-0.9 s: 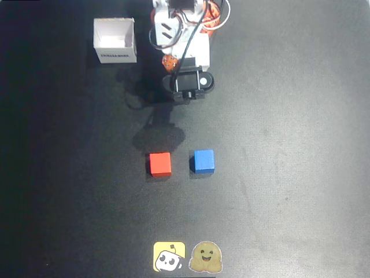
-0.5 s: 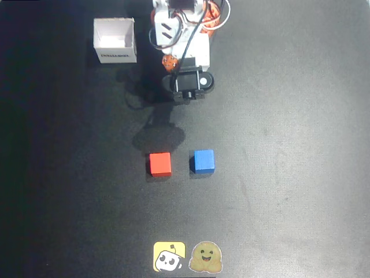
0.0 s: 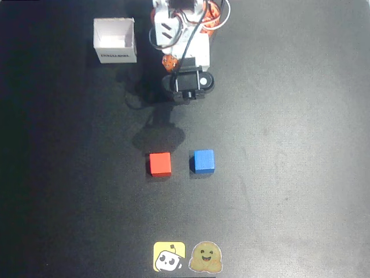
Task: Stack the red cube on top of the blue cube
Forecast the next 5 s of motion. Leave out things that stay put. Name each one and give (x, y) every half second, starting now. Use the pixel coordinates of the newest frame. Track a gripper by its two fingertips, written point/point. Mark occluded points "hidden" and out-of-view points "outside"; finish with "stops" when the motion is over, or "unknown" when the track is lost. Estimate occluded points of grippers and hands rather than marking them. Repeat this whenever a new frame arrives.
red cube: (160, 164) (160, 164) (160, 164) (160, 164) hidden hidden (160, 164) (160, 164) (160, 164) (170, 161) (186, 155)
orange and white gripper: (186, 97)/(191, 97) (186, 97)/(191, 97) (186, 97)/(191, 97) (182, 101)/(188, 101) (167, 125)/(175, 126) (149, 151)/(164, 152) (142, 158)/(165, 160) (145, 161)/(167, 163) (149, 165)/(170, 166) (160, 163)/(181, 163) (177, 158)/(197, 158)

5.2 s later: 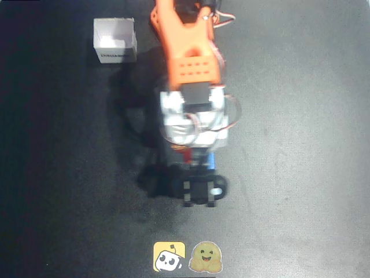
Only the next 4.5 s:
red cube: (193, 152) (207, 154) (206, 159) (203, 159) stops
orange and white gripper: (183, 156)/(203, 155) (198, 158)/(218, 156) (197, 162)/(217, 160) (193, 162)/(213, 161) (192, 160)/(213, 159) (192, 159)/(213, 158) (180, 165)/(219, 161) (180, 153)/(211, 149) (183, 127)/(192, 126) (184, 106)/(189, 106)

